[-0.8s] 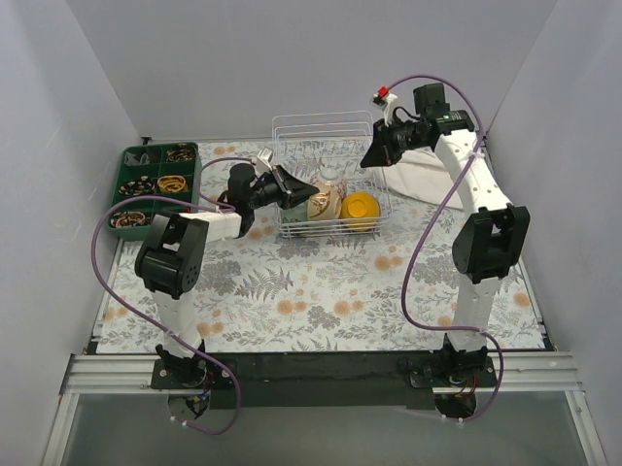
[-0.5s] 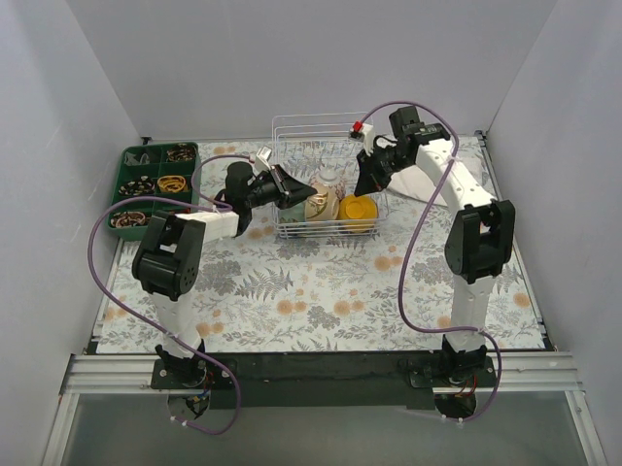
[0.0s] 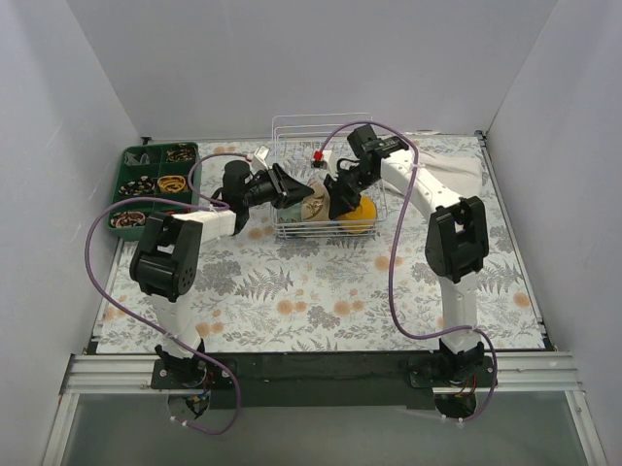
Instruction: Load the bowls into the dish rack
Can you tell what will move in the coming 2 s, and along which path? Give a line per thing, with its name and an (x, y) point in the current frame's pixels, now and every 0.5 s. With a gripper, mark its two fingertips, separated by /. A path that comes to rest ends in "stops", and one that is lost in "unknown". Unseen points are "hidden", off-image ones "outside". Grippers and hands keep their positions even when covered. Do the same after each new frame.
beige bowl: (316, 205) (310, 197) (292, 209) stops
robot's left gripper: (311, 194)/(313, 190) (302, 180)/(309, 172) (288, 185)/(297, 178) (254, 156)/(267, 154) (227, 152)/(257, 158)
robot's right gripper: (330, 217)/(330, 217) (324, 208)/(324, 208) (311, 212)/(311, 212) (307, 203)/(307, 203) (367, 162)/(391, 145)

